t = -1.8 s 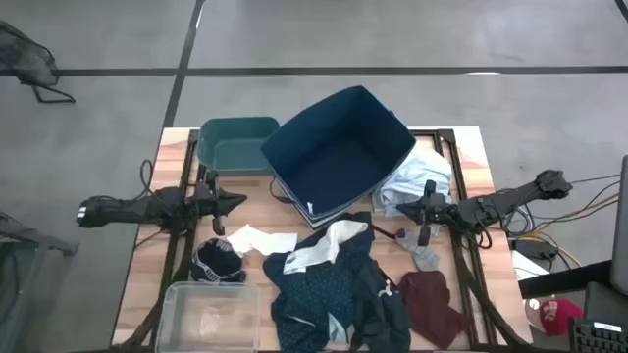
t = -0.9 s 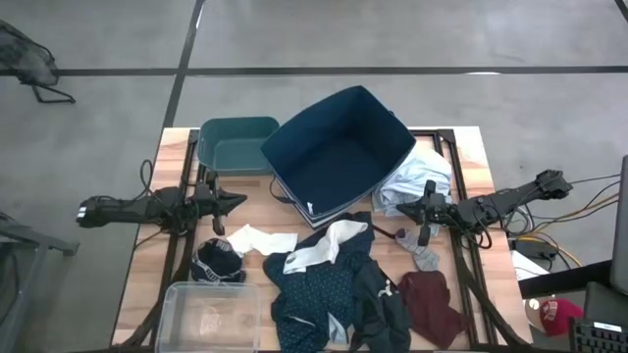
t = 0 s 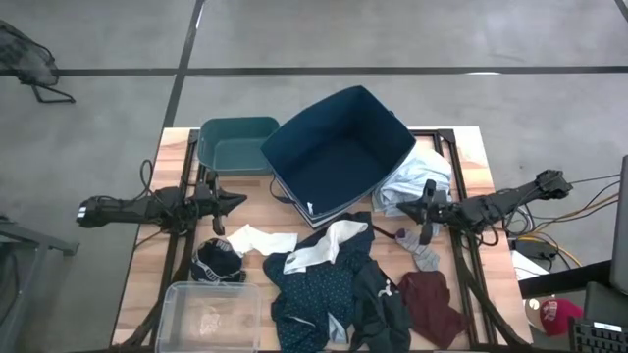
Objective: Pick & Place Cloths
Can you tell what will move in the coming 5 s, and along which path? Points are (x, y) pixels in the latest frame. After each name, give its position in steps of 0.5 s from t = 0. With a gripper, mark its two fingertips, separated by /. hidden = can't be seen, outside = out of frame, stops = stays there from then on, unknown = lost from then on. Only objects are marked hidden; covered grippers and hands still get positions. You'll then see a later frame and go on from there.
right gripper: (396, 204)/(396, 206) (395, 208)/(395, 210) (393, 212)/(393, 215) (385, 216)/(385, 219) (382, 217)/(382, 220) (371, 224)/(371, 227) (343, 236)/(343, 239) (339, 242)/(339, 245) (355, 239)/(357, 246) (354, 228)/(357, 247) (344, 226)/(346, 248)

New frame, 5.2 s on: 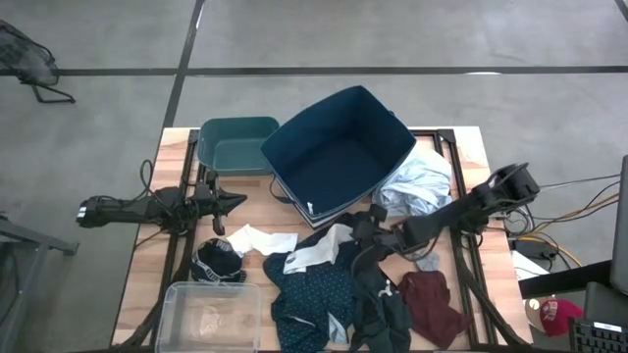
white sock with grey stripes: (322, 248) (316, 252) (310, 257) (309, 255) (306, 252) (303, 241) (299, 224) (298, 224) (293, 263) (290, 236) (296, 246)
left gripper: (247, 197)/(247, 199) (247, 197)/(247, 199) (247, 197)/(247, 199) (237, 188)/(237, 191) (232, 196)/(231, 201) (245, 207)/(242, 216) (268, 211)/(262, 227) (286, 213)/(282, 231) (282, 219)/(273, 238) (269, 249)/(255, 270) (280, 237)/(274, 255)
right gripper: (339, 227)/(341, 249) (335, 241)/(335, 245) (326, 249)/(326, 252) (323, 246)/(323, 249) (318, 242)/(318, 245) (312, 232)/(312, 235) (306, 218)/(306, 221) (303, 223)/(303, 226) (305, 244)/(305, 247) (305, 231)/(305, 234) (300, 234)/(301, 239)

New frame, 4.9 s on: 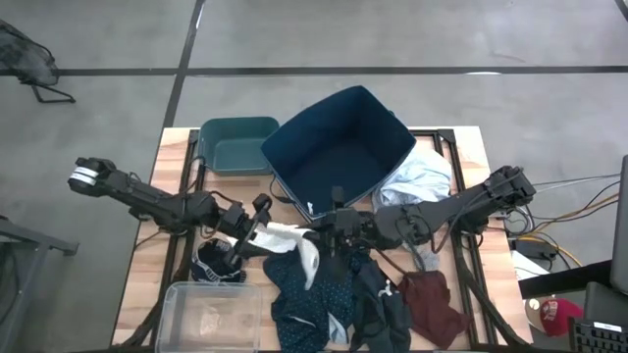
white sock with grey stripes: (297, 245) (289, 251) (280, 263) (238, 263) (210, 271) (206, 308) (213, 320) (226, 310) (230, 313) (234, 320) (234, 320)
left gripper: (279, 235)/(273, 254) (285, 244)/(280, 257) (260, 258)/(257, 262) (225, 269)/(222, 272) (198, 275)/(195, 277) (192, 322)/(189, 324) (201, 329)/(197, 331) (222, 310)/(219, 313) (224, 306)/(218, 312) (228, 311)/(209, 324) (240, 274)/(229, 290)
right gripper: (302, 234)/(302, 237) (293, 232)/(297, 245) (299, 253)/(303, 276) (317, 267)/(316, 289) (316, 266)/(314, 288) (314, 264)/(313, 286) (312, 264)/(310, 287) (307, 267)/(305, 289) stops

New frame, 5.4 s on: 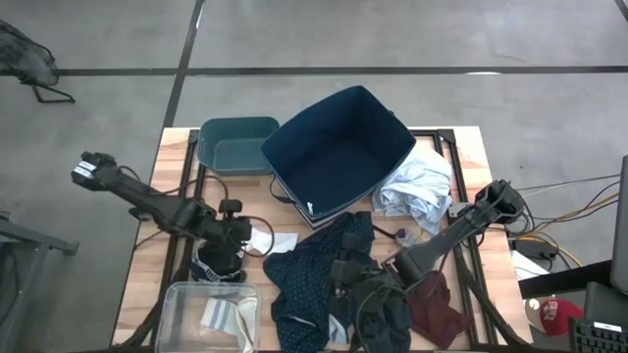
plain white sock: (261, 241) (261, 241) (261, 241) (262, 241) (255, 244) (230, 267) (214, 295) (216, 309) (224, 315) (231, 320) (231, 320)
left gripper: (250, 244)/(245, 263) (250, 241)/(245, 260) (252, 237)/(248, 255) (254, 239)/(252, 249) (247, 240)/(245, 244) (220, 255)/(218, 258) (205, 280)/(202, 283) (213, 291)/(209, 296) (229, 294)/(221, 303) (241, 294)/(231, 306) (246, 266)/(239, 281)

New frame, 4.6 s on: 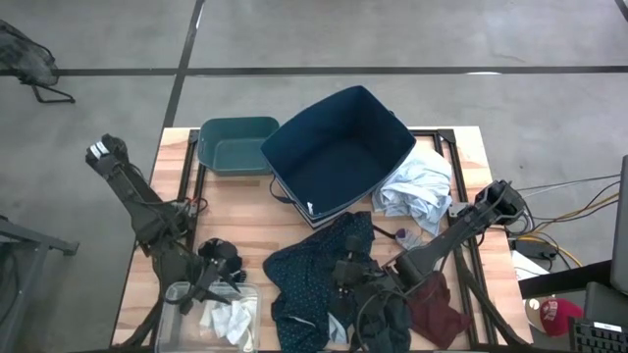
grey and purple sock: (419, 250) (419, 250) (419, 250) (419, 250) (419, 250) (418, 250) (410, 250) (376, 253) (337, 259) (311, 269) (309, 271)
left gripper: (240, 292)/(231, 305) (247, 260)/(241, 275) (259, 259)/(255, 273) (261, 259)/(257, 273) (263, 260)/(258, 273) (263, 260)/(258, 273) (263, 260)/(258, 273) (263, 260)/(258, 273) (264, 260)/(259, 273) (270, 258)/(265, 277) (284, 253)/(277, 280)
right gripper: (309, 270)/(307, 292) (314, 268)/(313, 290) (348, 263)/(355, 282) (378, 255)/(386, 273) (403, 248)/(412, 264) (407, 247)/(415, 259) (402, 250)/(405, 254) (372, 250)/(373, 254) (338, 257)/(339, 261) (318, 269)/(318, 273) (315, 273)/(315, 277)

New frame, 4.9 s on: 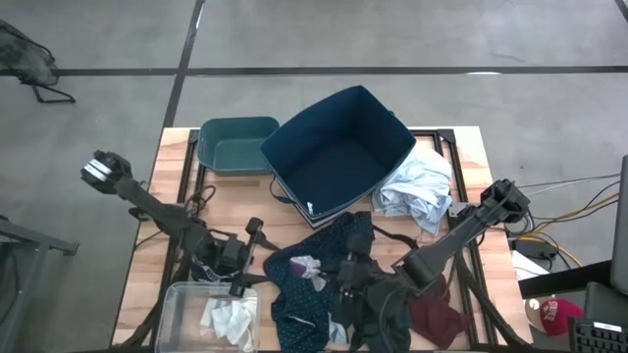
grey and purple sock: (309, 271) (308, 275) (306, 279) (299, 282) (257, 284) (225, 294) (223, 308) (211, 323) (205, 327) stops
left gripper: (284, 251)/(276, 279) (286, 261)/(281, 281) (289, 271)/(286, 282) (286, 280)/(285, 284) (248, 287)/(246, 290) (216, 295)/(213, 298) (221, 306)/(214, 310) (227, 302)/(216, 309) (230, 277)/(218, 286) (229, 262)/(214, 272) (226, 262)/(210, 272)
right gripper: (316, 273)/(316, 277) (313, 274)/(313, 279) (310, 275)/(310, 281) (309, 276)/(309, 286) (313, 274)/(312, 297) stops

